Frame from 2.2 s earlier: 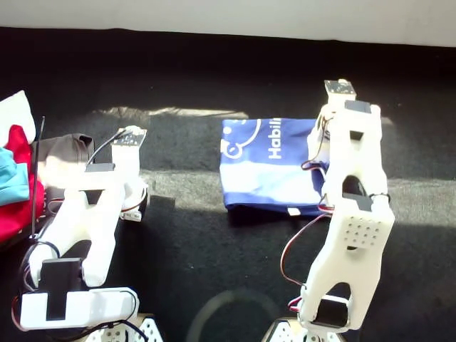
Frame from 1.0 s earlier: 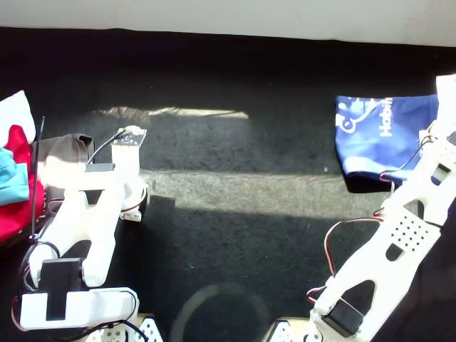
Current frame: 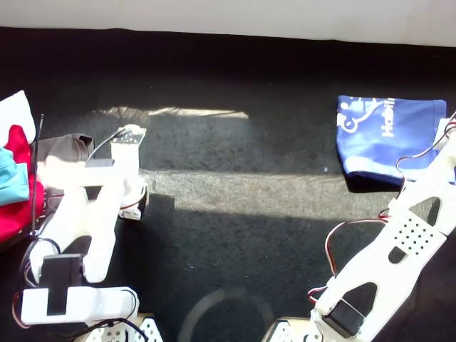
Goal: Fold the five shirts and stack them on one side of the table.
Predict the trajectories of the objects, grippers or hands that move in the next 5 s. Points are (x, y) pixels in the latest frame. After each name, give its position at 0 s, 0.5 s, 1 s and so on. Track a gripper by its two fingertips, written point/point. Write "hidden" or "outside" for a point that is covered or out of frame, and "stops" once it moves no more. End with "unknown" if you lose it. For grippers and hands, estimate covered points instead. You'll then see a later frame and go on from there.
turquoise shirt: (10, 178) (10, 178) (10, 178) (10, 178) (20, 170) (31, 161) (41, 152) (130, 162) (156, 174) stops
left gripper: (135, 202)/(144, 202) (37, 165)/(56, 162) outside outside outside outside (27, 131)/(34, 131) (143, 139)/(152, 142) (155, 182)/(176, 188) (132, 212)/(158, 216) (129, 216)/(156, 217)
right gripper: (446, 145)/(455, 151) outside outside (393, 151)/(430, 155) (379, 168)/(418, 168) (364, 184)/(406, 180) (349, 201)/(393, 192) stops

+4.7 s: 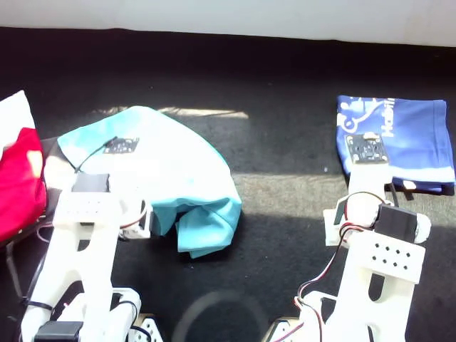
turquoise shirt: (160, 174) (160, 174) (160, 174) (156, 174) (148, 177) (142, 180) (159, 170) (198, 159) (217, 160) (218, 165) (218, 165)
left gripper: (125, 217)/(151, 218) (131, 215)/(160, 217) (136, 216)/(151, 217) (110, 193)/(116, 196) (59, 156)/(64, 161) (48, 154)/(52, 160) (66, 159)/(70, 165) (105, 163)/(110, 169) (125, 165)/(130, 170) stops
right gripper: (349, 199)/(394, 191) (349, 199)/(394, 191) (350, 198)/(394, 190) (328, 194)/(374, 184) (259, 197)/(298, 179) (201, 207)/(218, 193) (237, 184)/(244, 180) (295, 146)/(301, 143) (312, 141)/(327, 135) (285, 180)/(315, 165) (264, 208)/(289, 195)

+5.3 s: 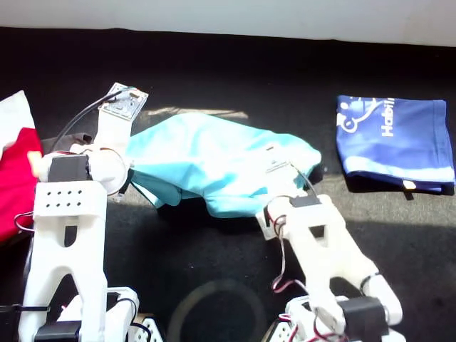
turquoise shirt: (218, 165) (215, 170) (212, 176) (215, 178) (218, 178) (218, 178) (218, 178) (218, 178) (218, 178) (222, 171) (243, 152)
left gripper: (126, 167)/(131, 172) (120, 166)/(125, 171) (117, 170)/(122, 175) (124, 177)/(129, 182) (129, 180)/(134, 185) (129, 180)/(134, 185) (129, 180)/(134, 185) (129, 180)/(134, 185) (129, 180)/(134, 185) (129, 173)/(134, 178) (128, 137)/(135, 143)
right gripper: (266, 208)/(279, 202) (285, 204)/(295, 199) (298, 212)/(305, 207) (296, 203)/(318, 194) (298, 188)/(333, 176) (294, 196)/(329, 186) (277, 210)/(308, 201) (274, 213)/(294, 208) (282, 207)/(289, 205) (302, 187)/(310, 186) (359, 132)/(371, 134)

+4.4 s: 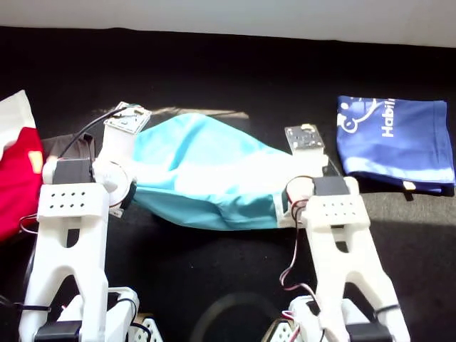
turquoise shirt: (218, 175) (239, 156) (255, 144) (257, 159) (272, 181) (266, 218) (251, 202) (236, 138) (234, 143) (236, 156) (240, 181)
left gripper: (129, 180)/(134, 185) (129, 144)/(135, 150) (120, 111)/(128, 119) (86, 94)/(96, 104) (84, 112)/(93, 123) (64, 166)/(68, 183) (78, 140)/(82, 154) (112, 77)/(120, 85) (129, 73)/(136, 79) (130, 91)/(137, 97) (144, 135)/(151, 138)
right gripper: (291, 198)/(298, 196) (347, 143)/(359, 144) (403, 94)/(417, 98) (447, 81)/(455, 86) (455, 114)/(455, 124) (455, 177)/(455, 187) (427, 121)/(430, 128) (364, 23)/(374, 25) (342, 36)/(349, 37) (346, 60)/(354, 60) (345, 120)/(353, 121)

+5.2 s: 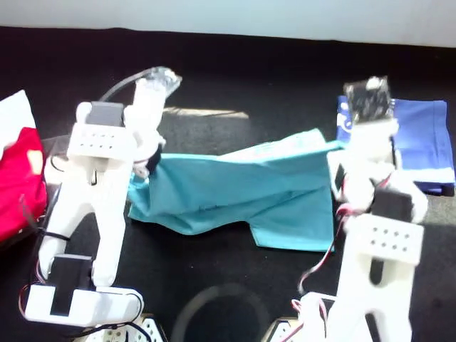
left gripper: (152, 154)/(159, 157) (150, 177)/(157, 179) (146, 191)/(157, 192) (141, 175)/(167, 173) (158, 162)/(185, 161) (164, 168)/(193, 169) (168, 168)/(196, 171) (165, 162)/(194, 162) (160, 154)/(190, 152) (161, 160)/(190, 154) (166, 160)/(189, 153)
right gripper: (341, 149)/(348, 150) (335, 168)/(342, 168) (335, 182)/(343, 182) (355, 179)/(362, 180) stops

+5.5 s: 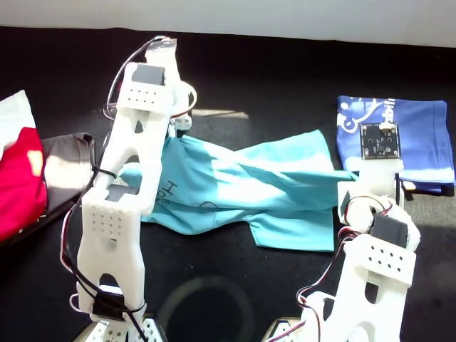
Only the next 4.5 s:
turquoise shirt: (239, 189) (244, 182) (250, 176) (248, 180) (248, 180) (248, 180) (248, 173) (250, 162) (255, 158) (260, 159)
left gripper: (173, 135)/(180, 136) (162, 122)/(175, 122) (151, 108)/(170, 107) (175, 119)/(201, 116) (190, 133)/(213, 133) (204, 141)/(221, 142) (201, 122)/(209, 124) (163, 98)/(173, 99) (107, 103)/(121, 104) (56, 113)/(75, 114)
right gripper: (355, 177)/(362, 179) (371, 144)/(379, 146) (388, 111)/(396, 113) (366, 130)/(373, 131) (364, 130)/(372, 131) (363, 130)/(370, 131) (372, 115)/(380, 117) (398, 85)/(405, 88) (429, 64)/(433, 70) (454, 63)/(455, 72)

